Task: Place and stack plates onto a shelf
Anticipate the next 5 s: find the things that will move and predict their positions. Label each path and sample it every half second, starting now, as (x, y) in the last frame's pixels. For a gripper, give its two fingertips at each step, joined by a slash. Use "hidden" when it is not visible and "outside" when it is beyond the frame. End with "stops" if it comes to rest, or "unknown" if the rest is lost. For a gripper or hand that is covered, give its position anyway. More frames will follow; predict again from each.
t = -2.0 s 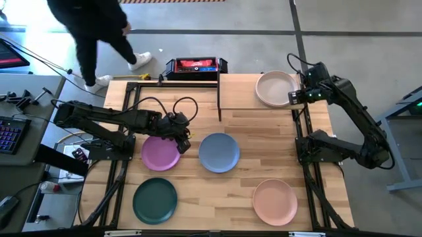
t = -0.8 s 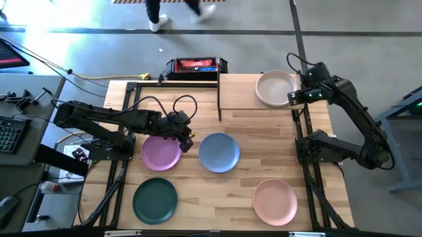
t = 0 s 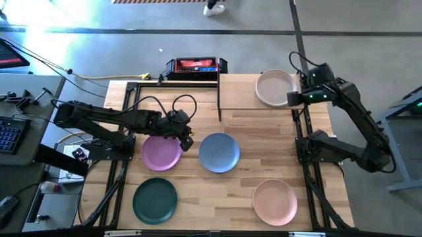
blue plate: (219, 153) (219, 153) (219, 153) (219, 153) (219, 153) (218, 154) (220, 158) (225, 150) (233, 118) (238, 94) (241, 78)
robot's left gripper: (191, 129)/(194, 133) (192, 127)/(194, 131) (194, 132)/(197, 135) (200, 138)/(203, 141) (202, 143)/(205, 145) (203, 144)/(205, 145) (209, 145)/(209, 145) (213, 135)/(213, 135) (220, 103)/(220, 103) (223, 68)/(223, 68) (224, 67)/(224, 67)
robot's right gripper: (288, 100)/(293, 100) (271, 111)/(275, 110) (268, 125)/(272, 124) (265, 131)/(269, 129) (263, 134)/(268, 132) (263, 133)/(268, 131) (263, 132)/(267, 130) (255, 127)/(258, 125) (260, 113)/(262, 110) stops

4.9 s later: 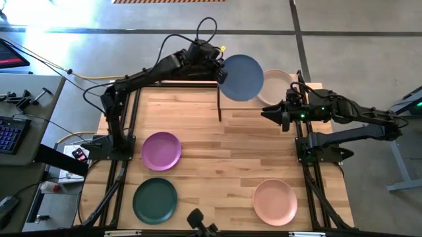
blue plate: (241, 78) (240, 80) (240, 82) (240, 79) (236, 76) (232, 70) (228, 64) (227, 62) (225, 67) (225, 77) (229, 82)
robot's left gripper: (223, 65)/(223, 65) (225, 73)/(225, 73) (223, 74)/(223, 74) (217, 64)/(217, 64) (217, 66)/(217, 66) (212, 61)/(212, 61) (207, 54)/(207, 54) (205, 52)/(205, 52) (205, 54)/(205, 54) (207, 69)/(207, 69) (210, 72)/(210, 72)
robot's right gripper: (261, 114)/(263, 110) (261, 114)/(263, 110) (261, 114)/(263, 110) (263, 107)/(265, 103) (260, 92)/(265, 90) (260, 102)/(265, 100) (258, 104)/(263, 102) (258, 103)/(264, 101) (262, 103)/(268, 102) (257, 92)/(262, 91) (252, 88)/(257, 87)

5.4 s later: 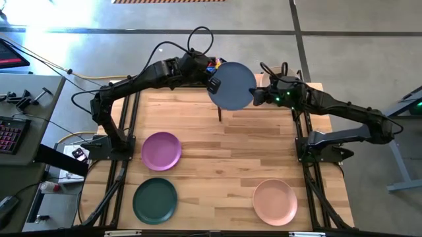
blue plate: (232, 86) (233, 88) (236, 87) (241, 83) (242, 82) (240, 84) stops
robot's left gripper: (212, 73)/(212, 73) (214, 75)/(215, 76) (216, 69)/(220, 72) (215, 67)/(219, 69) (205, 66)/(208, 69) (196, 67)/(199, 71) (196, 68)/(199, 72) (196, 68)/(199, 72) (187, 81)/(190, 85) (183, 99)/(187, 102) (181, 103)/(185, 106)
robot's right gripper: (250, 89)/(254, 88) (251, 90)/(251, 90) (254, 88)/(254, 88) (262, 80)/(262, 80) (259, 82)/(259, 82) (258, 85)/(258, 85) (258, 86)/(259, 86) (258, 84)/(261, 84) (259, 85)/(262, 84) (251, 91)/(254, 90) (251, 98)/(255, 97)

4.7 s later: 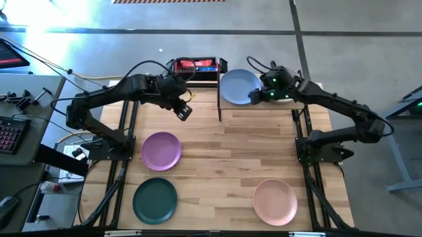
purple plate: (161, 151) (161, 151) (161, 151) (161, 151) (161, 151) (161, 151) (161, 151) (162, 149) (164, 146) (169, 137) (189, 109)
robot's left gripper: (181, 103)/(185, 106) (181, 103)/(185, 106) (178, 106)/(181, 109) (178, 122)/(182, 124) (182, 140)/(186, 142) (175, 146)/(179, 149) (177, 151)/(181, 154) (176, 154)/(180, 156) (177, 157)/(178, 157) (179, 152)/(179, 152) (193, 131)/(193, 131)
robot's right gripper: (248, 96)/(251, 95) (253, 95)/(257, 95) (252, 96)/(255, 95) (257, 109)/(259, 107) (258, 110)/(261, 108) (261, 114)/(264, 111) (261, 114)/(264, 112) (261, 114)/(264, 112) (261, 114)/(264, 111) (261, 114)/(264, 111) (259, 110)/(261, 108)

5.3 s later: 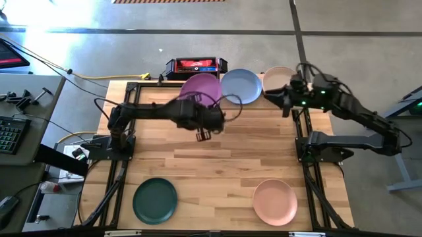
purple plate: (200, 92) (224, 73) (238, 66) (243, 71) (244, 79) (244, 83) stops
robot's left gripper: (203, 114)/(203, 114) (220, 91)/(220, 91) (230, 84)/(230, 84) (233, 89)/(233, 90) (234, 98)/(234, 99) (232, 96)/(232, 97) (230, 90)/(229, 94) (230, 96)/(230, 100) (234, 95)/(233, 99) (234, 99)/(234, 104) (235, 99)/(234, 103)

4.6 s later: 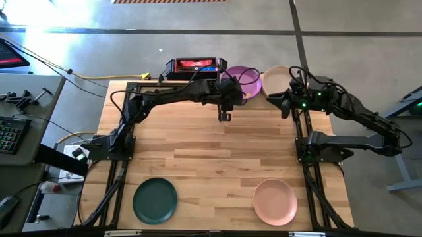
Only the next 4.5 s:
robot's left gripper: (234, 99)/(233, 104) (236, 97)/(236, 101) (236, 98)/(236, 103) (236, 105)/(236, 110) (237, 100)/(238, 105) (234, 101)/(235, 106) (209, 115)/(210, 119) (210, 124)/(211, 129) (191, 128)/(192, 132) (164, 131)/(166, 134)
robot's right gripper: (267, 99)/(269, 97) (267, 99)/(269, 97) (267, 99)/(269, 97) (267, 99)/(269, 97) (267, 101)/(268, 99) (270, 120)/(271, 118) (274, 151)/(275, 148) (274, 170)/(274, 167) (273, 172)/(274, 168) (275, 176)/(275, 172)

